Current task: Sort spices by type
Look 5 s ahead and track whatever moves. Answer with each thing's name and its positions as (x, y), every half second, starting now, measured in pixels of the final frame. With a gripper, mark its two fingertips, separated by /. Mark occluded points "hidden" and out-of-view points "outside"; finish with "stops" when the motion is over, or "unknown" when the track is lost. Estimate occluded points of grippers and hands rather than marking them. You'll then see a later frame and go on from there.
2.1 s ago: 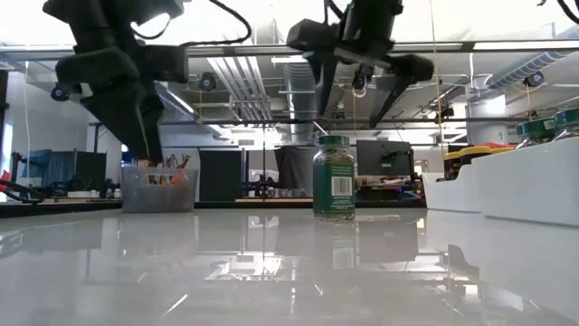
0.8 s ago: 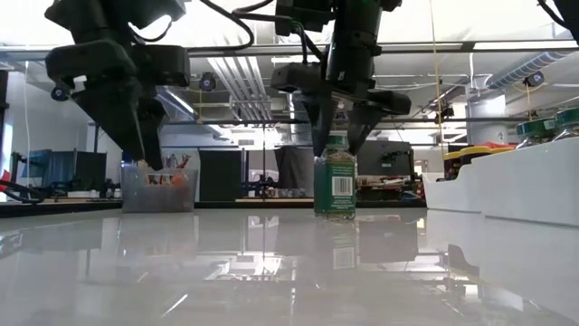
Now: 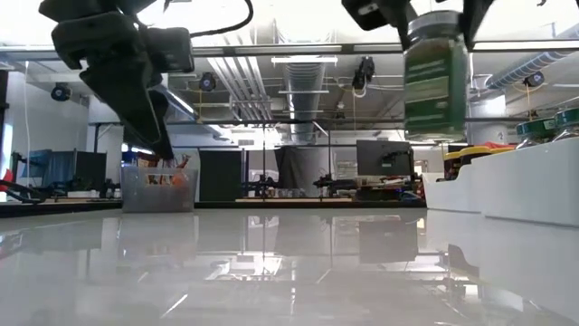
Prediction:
green-labeled oregano jar: (436, 78) (460, 131) (498, 149) (509, 157) (513, 159) (514, 158) (514, 158) (514, 159) (513, 159) (513, 159) (505, 117)
robot's left gripper: (169, 159)/(154, 142) (182, 153)/(172, 131) (179, 123)/(170, 95) (203, 81)/(204, 51) (193, 87)/(193, 59) (187, 89)/(176, 65) (179, 93)/(162, 72) (196, 86)/(183, 61) (196, 87)/(185, 65) (196, 87)/(183, 66) (204, 82)/(194, 60)
robot's right gripper: (453, 45)/(411, 58) (491, 82)/(432, 91) (524, 98)/(459, 106) (546, 104)/(468, 114) (551, 15)/(426, 43) outside/(397, 33) outside/(440, 14) (492, 30)/(481, 72) (518, 73)/(500, 107) (501, 104)/(490, 124) (471, 27)/(465, 48)

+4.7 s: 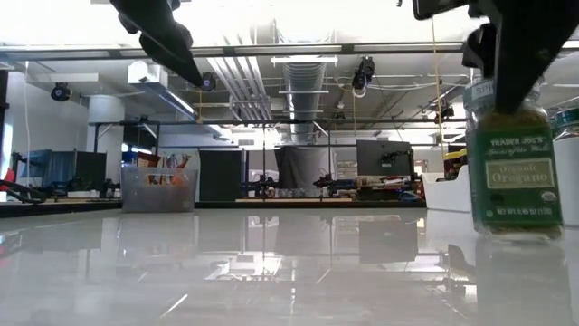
green-labeled oregano jar: (513, 158) (500, 90) (494, 38) (511, 50) (513, 73) (551, 101) (565, 117) hidden hidden hidden hidden
robot's left gripper: (200, 84)/(188, 62) (204, 82)/(195, 60) (205, 81)/(196, 59) (206, 81)/(198, 61) (224, 65)/(228, 30) (252, 25)/outside (244, 4)/outside (238, 13)/outside stops
robot's right gripper: (503, 104)/(493, 119) (473, 5)/(472, 21) (496, 12)/(496, 24) (519, 17)/(509, 28) (523, 47)/(513, 53) (563, 70)/(544, 76) outside/(568, 91) outside outside outside outside

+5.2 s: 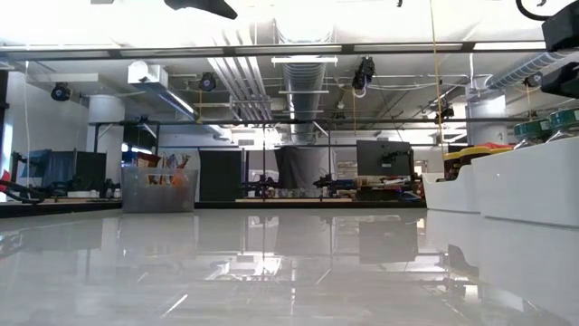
green-labeled oregano jar: hidden hidden hidden hidden hidden hidden hidden hidden hidden (194, 153) (239, 168)
robot's left gripper: (236, 16)/outside (240, 11)/outside outside outside outside outside outside outside outside (140, 118)/(134, 110) (231, 157)/(228, 153)
robot's right gripper: outside outside (550, 9)/(515, 40) (489, 9)/(473, 30) outside/(438, 12) outside/(434, 24) outside/(435, 25) outside/(436, 25) outside/(431, 16) outside outside/(447, 12)

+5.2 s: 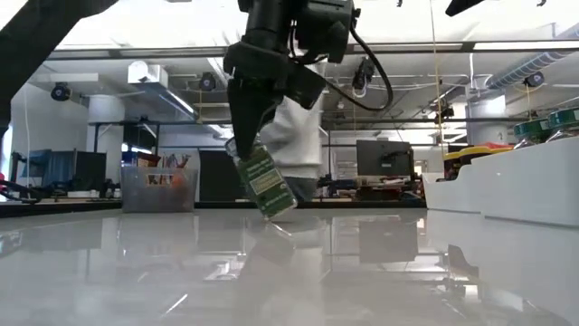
green-labeled oregano jar: (262, 176) (250, 164) (226, 168) (198, 176) (199, 176) (204, 177) (211, 177) (217, 177) (217, 177) (217, 177) (222, 164)
robot's left gripper: (241, 161)/(240, 158) (235, 146)/(235, 143) (209, 149)/(209, 145) (186, 155)/(184, 153) (184, 155)/(182, 154) (188, 154)/(187, 153) (210, 119)/(214, 107) (165, 72)/(163, 58) (143, 66)/(142, 45) (132, 66)/(130, 45) (134, 66)/(133, 44)
robot's right gripper: outside/(448, 13) outside/(448, 13) outside/(448, 14) outside/(449, 17) outside/(449, 21) outside/(449, 21) outside/(448, 27) (333, 34)/(333, 58) (240, 88)/(254, 103) (207, 117)/(225, 130) (209, 141)/(227, 150)

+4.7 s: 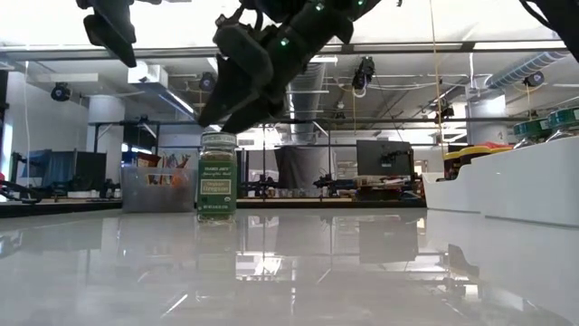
green-labeled oregano jar: (217, 177) (226, 156) (234, 134) (328, 44) (425, 31) (514, 43) (525, 72) (536, 102) (547, 132) (550, 140) (553, 148)
robot's left gripper: (133, 66)/(131, 44) (136, 66)/(135, 45) (143, 57)/(138, 36) (178, 11)/outside outside outside outside outside outside outside outside
robot's right gripper: (208, 120)/(225, 132) (210, 141)/(226, 149) (216, 121)/(225, 128) (312, 11)/(314, 29) outside/(408, 15) (504, 13)/(491, 29) (547, 36)/(531, 54) (549, 75)/(532, 88) (568, 104)/(546, 115) (577, 101)/(554, 112) outside/(555, 125)

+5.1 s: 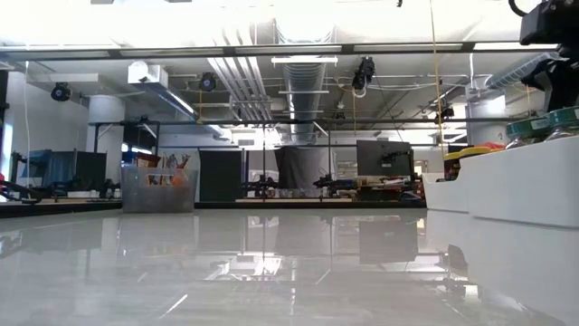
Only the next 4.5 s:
robot's right gripper: outside/(554, 125) outside/(551, 123) outside/(553, 121) outside outside outside outside outside outside (484, 62)/(483, 62)

